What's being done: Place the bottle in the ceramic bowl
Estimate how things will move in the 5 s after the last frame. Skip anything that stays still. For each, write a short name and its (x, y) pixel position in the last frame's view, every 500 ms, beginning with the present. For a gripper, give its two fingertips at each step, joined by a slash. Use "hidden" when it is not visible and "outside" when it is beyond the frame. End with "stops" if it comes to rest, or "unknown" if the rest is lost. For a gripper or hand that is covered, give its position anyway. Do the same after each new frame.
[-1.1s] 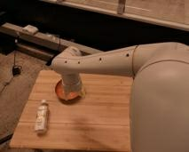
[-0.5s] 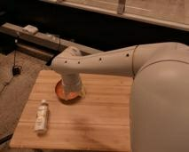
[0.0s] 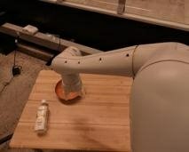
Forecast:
robot's right gripper: (66, 100)/(85, 98) (66, 100)/(85, 98) (66, 100)/(85, 98) (66, 100)/(85, 98) (56, 106)/(75, 102) (38, 111)/(57, 104) (35, 113)/(53, 106) (33, 117)/(51, 109) (33, 120)/(51, 112) (34, 122)/(51, 114) (39, 120)/(48, 116)

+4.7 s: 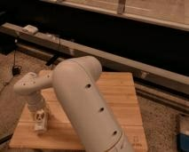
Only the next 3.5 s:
small white plastic bottle: (42, 118) (44, 117) (45, 104) (48, 91) (54, 80) (61, 79) (65, 79) (69, 83)
robot's right gripper: (35, 121)/(50, 114) (43, 118)/(47, 116) (43, 109)/(45, 108) (48, 93)/(49, 93) (55, 83)/(57, 83) (60, 80)/(65, 79) (57, 82)/(73, 79) (57, 82)/(76, 79)

